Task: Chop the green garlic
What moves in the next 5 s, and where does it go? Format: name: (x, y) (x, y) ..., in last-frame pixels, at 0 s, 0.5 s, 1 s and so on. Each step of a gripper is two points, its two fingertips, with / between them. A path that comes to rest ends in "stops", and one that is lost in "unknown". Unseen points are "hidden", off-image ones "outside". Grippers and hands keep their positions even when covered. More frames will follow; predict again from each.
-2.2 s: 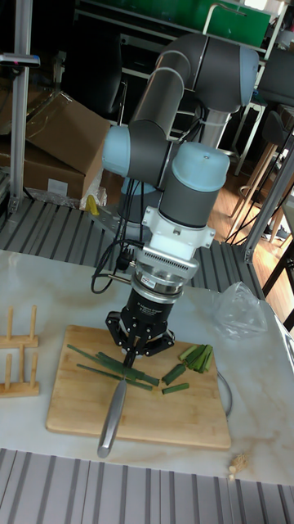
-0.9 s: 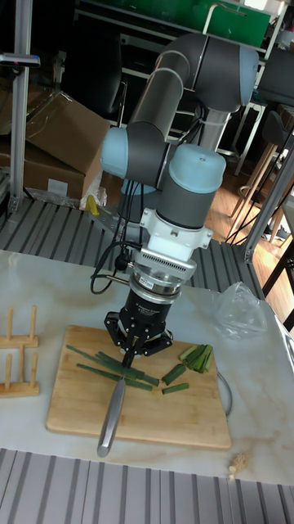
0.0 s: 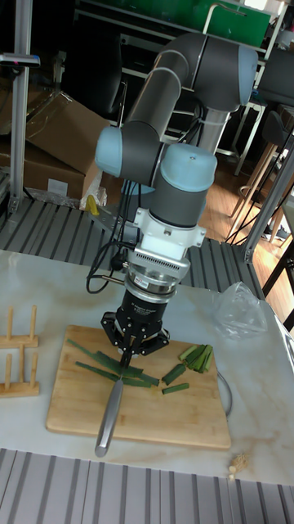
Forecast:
steel kitchen knife: (118, 388) (118, 388) (118, 386) (118, 384) (119, 381) (117, 383) (116, 385) (117, 387) (117, 389) (118, 386) (119, 383)
wide green garlic leaf: (119, 365) (119, 365) (119, 364) (119, 363) (119, 362) (117, 366) (116, 369) (116, 371) stops
thin green garlic leaf: (102, 361) (103, 360) (103, 359) (103, 358) (102, 356) (98, 362) (97, 366) (97, 368) stops
long green garlic leaf: (113, 377) (113, 377) (113, 377) (113, 376) (113, 375) (110, 379) (109, 382) (110, 386) (110, 389) stops
flat green garlic piece: (136, 383) (136, 382) (136, 382) (136, 381) (136, 380) (134, 385) (133, 389) (133, 393) (134, 397) stops
black two-finger gripper: (122, 367)/(126, 367) (122, 367)/(125, 368) (122, 365)/(126, 366) (123, 363)/(126, 364) (123, 361)/(127, 361) (121, 363)/(125, 363) (121, 364)/(124, 365) (121, 366)/(125, 367) (122, 368)/(125, 369) (123, 365)/(126, 366) (123, 361)/(127, 362)

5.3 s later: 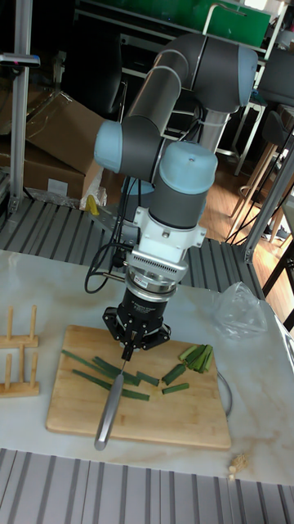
steel kitchen knife: (119, 381) (119, 380) (120, 378) (120, 377) (120, 377) (120, 378) (119, 379) (116, 383) (113, 386) stops
wide green garlic leaf: (117, 372) (118, 370) (118, 369) (119, 368) (119, 367) (119, 367) (118, 368) (116, 371) (113, 375) stops
thin green garlic leaf: (97, 369) (98, 367) (99, 365) (101, 363) (102, 361) (101, 361) (101, 361) (98, 366) (95, 371) stops
long green garlic leaf: (110, 387) (111, 385) (112, 384) (113, 382) (113, 381) (113, 382) (112, 384) (109, 388) (105, 393) stops
flat green garlic piece: (134, 395) (134, 392) (135, 390) (135, 388) (134, 386) (133, 387) (133, 389) (131, 394) (129, 400) stops
black two-finger gripper: (124, 359)/(128, 360) (125, 357)/(128, 358) (125, 356)/(129, 357) (125, 355)/(129, 356) (125, 355)/(129, 356) (125, 356)/(129, 357) (124, 357)/(128, 358) (121, 361)/(125, 361) (118, 364)/(122, 365) stops

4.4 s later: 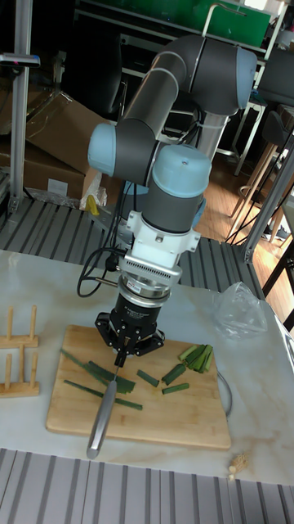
steel kitchen knife: (112, 388) (113, 389) (115, 386) (117, 382) (120, 377) (121, 376) (120, 377) (119, 380) (118, 383) (118, 385) (116, 387)
wide green garlic leaf: (112, 377) (113, 374) (113, 376) (116, 373) (119, 369) (119, 367) (118, 367) (117, 369) (116, 373) (115, 374) (114, 377)
thin green garlic leaf: (94, 373) (95, 373) (94, 373) (96, 371) (98, 370) (98, 369) (98, 370) (97, 372) (96, 375) stops
long green garlic leaf: (103, 396) (104, 395) (106, 393) (109, 389) (112, 384) (113, 382) (112, 383) (111, 385) (110, 389) stops
flat green garlic piece: (128, 404) (129, 403) (130, 401) (133, 397) (135, 393) (136, 391) (135, 391) (134, 393) (133, 397) stops
black two-finger gripper: (117, 366)/(120, 367) (118, 366)/(122, 367) (120, 364)/(124, 365) (123, 360)/(126, 361) (125, 357)/(129, 357) (126, 355)/(129, 356) (124, 355)/(128, 356) (124, 358)/(127, 359) (123, 361)/(126, 362) (123, 362)/(126, 363) (121, 364)/(125, 365)

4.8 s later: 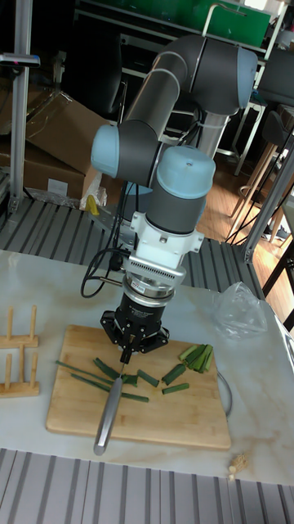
steel kitchen knife: (118, 385) (114, 389) (110, 393) (108, 397) (106, 401) (105, 402) (105, 404) (105, 402) (106, 400) (108, 395) (110, 390)
wide green garlic leaf: (115, 374) (112, 380) (109, 385) (109, 385) (108, 384) (108, 385) (108, 385) (108, 385) (109, 384) (110, 381) (111, 377)
thin green garlic leaf: (96, 376) (94, 377) (92, 378) (91, 378) (91, 378) (91, 378) (91, 378) (91, 378) (90, 378) stops
long green garlic leaf: (109, 390) (106, 391) (104, 393) (104, 393) (104, 393) (96, 389) (89, 385) stops
flat green garlic piece: (134, 397) (130, 396) (128, 396) (127, 396) (127, 396) (127, 398) stops
black two-finger gripper: (123, 362)/(126, 363) (119, 366)/(122, 367) (115, 370)/(119, 370) (113, 373)/(116, 374) (111, 376)/(114, 377) (110, 377)/(114, 378) (110, 378)/(114, 379) (110, 377)/(114, 378) (111, 376)/(115, 377) (113, 371)/(117, 372) (115, 366)/(119, 367)

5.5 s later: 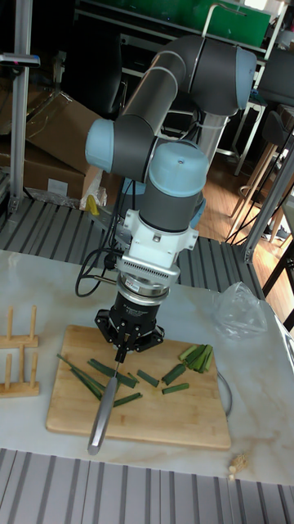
steel kitchen knife: (113, 384) (113, 384) (113, 383) (113, 382) (113, 384) (112, 387) (113, 391) (114, 395) (114, 397) (113, 397) (111, 397)
wide green garlic leaf: (113, 373) (113, 373) (113, 373) (113, 373) (112, 376) (112, 380) (113, 387) (114, 390) (114, 390) (113, 390) (112, 390)
flat green garlic piece: (126, 400) (126, 400) (126, 400) (126, 400) (127, 400) (127, 401) (130, 410) (132, 414) stops
black two-finger gripper: (117, 361)/(121, 362) (117, 360)/(121, 361) (118, 359)/(121, 360) (118, 359)/(122, 360) (118, 362)/(121, 363) (117, 365)/(121, 365) (119, 369)/(122, 369) (120, 372)/(123, 373) (120, 374)/(124, 375) (119, 374)/(122, 375) (117, 374)/(121, 375)

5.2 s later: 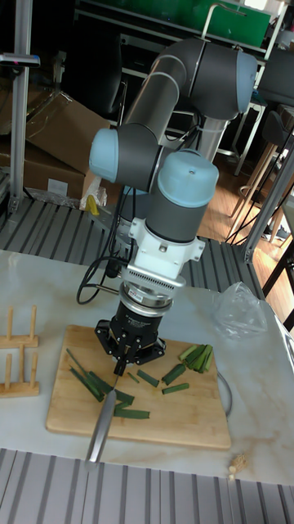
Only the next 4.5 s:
steel kitchen knife: (111, 397) (110, 394) (111, 390) (113, 385) (114, 379) (114, 377) (115, 375) (116, 373) (117, 370) (118, 367)
wide green garlic leaf: (111, 390) (110, 387) (111, 383) (112, 378) (113, 373) (114, 372) (114, 370) (115, 368) (115, 365) (116, 362)
black two-finger gripper: (116, 374)/(120, 375) (115, 371)/(119, 372) (117, 367)/(120, 368) (118, 362)/(122, 363) (120, 357)/(124, 358) (120, 356)/(124, 356) (120, 354)/(124, 355) (121, 352)/(124, 353) (121, 348)/(125, 349) (122, 346)/(126, 347)

